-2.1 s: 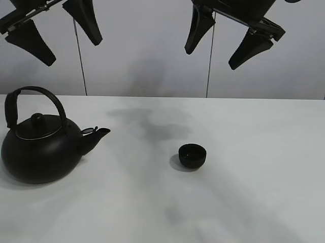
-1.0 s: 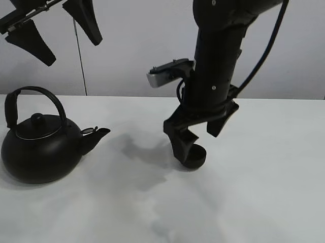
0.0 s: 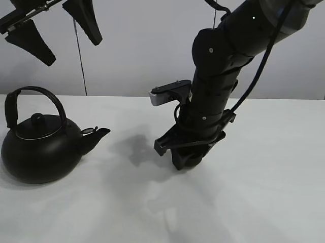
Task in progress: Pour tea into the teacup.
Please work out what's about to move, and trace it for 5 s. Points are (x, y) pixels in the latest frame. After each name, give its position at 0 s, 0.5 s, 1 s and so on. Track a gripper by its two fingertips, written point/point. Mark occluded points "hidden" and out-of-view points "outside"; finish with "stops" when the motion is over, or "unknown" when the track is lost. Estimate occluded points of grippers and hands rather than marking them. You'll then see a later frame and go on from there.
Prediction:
small black teacup: (191, 156) (168, 135) (150, 158) stops
left gripper: (52, 64)/(99, 43) (52, 64)/(99, 43) (52, 63)/(99, 43) (54, 60)/(101, 40) (55, 60)/(101, 39) (55, 60)/(101, 39) (55, 60)/(101, 39) (55, 60)/(101, 39) (55, 60)/(101, 39) (55, 59)/(101, 39) (56, 57)/(102, 37)
right gripper: (179, 169)/(199, 156) (156, 150)/(175, 135) (139, 173)/(157, 158) (135, 176)/(164, 157) (136, 152)/(173, 133) outside outside outside outside outside outside

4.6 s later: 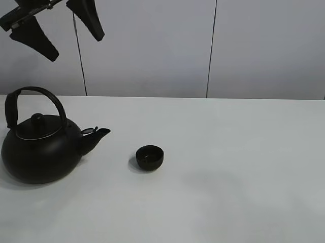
left gripper: (55, 59)/(102, 39) (57, 56)/(102, 37) (57, 56)/(102, 36) (59, 37)/(104, 24) (37, 67)/(70, 52) (16, 96)/(37, 81) (9, 121)/(12, 108) (28, 111)/(20, 105) (31, 100)/(24, 96) (34, 105)/(28, 100) (37, 115)/(32, 109)

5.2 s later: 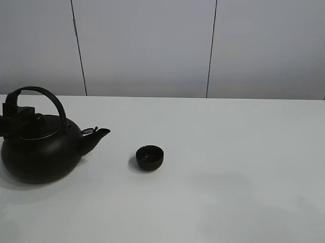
black teapot: (45, 143) (43, 142) (41, 141) (47, 112) (73, 114) (78, 114) (78, 117) (82, 110) (85, 113) (88, 118) (88, 122)
left gripper: (38, 119)/(34, 111) (32, 121)/(28, 111) (26, 124)/(23, 111) (34, 97)/(29, 82) (61, 99)/(59, 83) (67, 97)/(66, 82) (68, 101)/(67, 85) (71, 95)/(70, 79) (76, 98)/(75, 81) (79, 101)/(80, 84) (80, 105)/(81, 87)

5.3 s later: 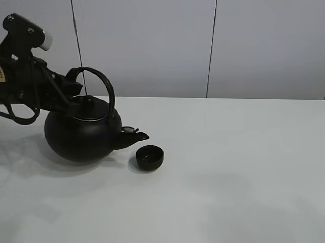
black teapot: (87, 124) (86, 124) (87, 119) (86, 121) (86, 119) (86, 119) (89, 118) (89, 118) (68, 134) (67, 138) (68, 141)
left gripper: (80, 107)/(82, 89) (80, 107)/(82, 88) (81, 104)/(83, 85) (80, 106)/(82, 87) (81, 104)/(83, 85) (81, 104)/(83, 85) (81, 101)/(83, 84) (77, 101)/(76, 86) (56, 117)/(54, 100) (55, 120)/(54, 104) (56, 124)/(55, 106)

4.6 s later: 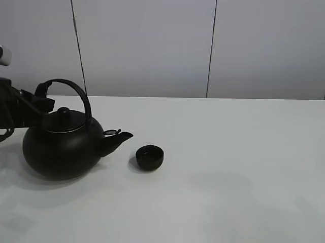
black teapot: (67, 139) (69, 141) (71, 134) (71, 137) (69, 143) (68, 144) stops
left gripper: (55, 121)/(54, 104) (56, 124)/(55, 107) (57, 117)/(56, 101) (57, 120)/(55, 105) (55, 123)/(51, 110) (55, 116)/(48, 108) (54, 109)/(45, 106) outside outside outside outside

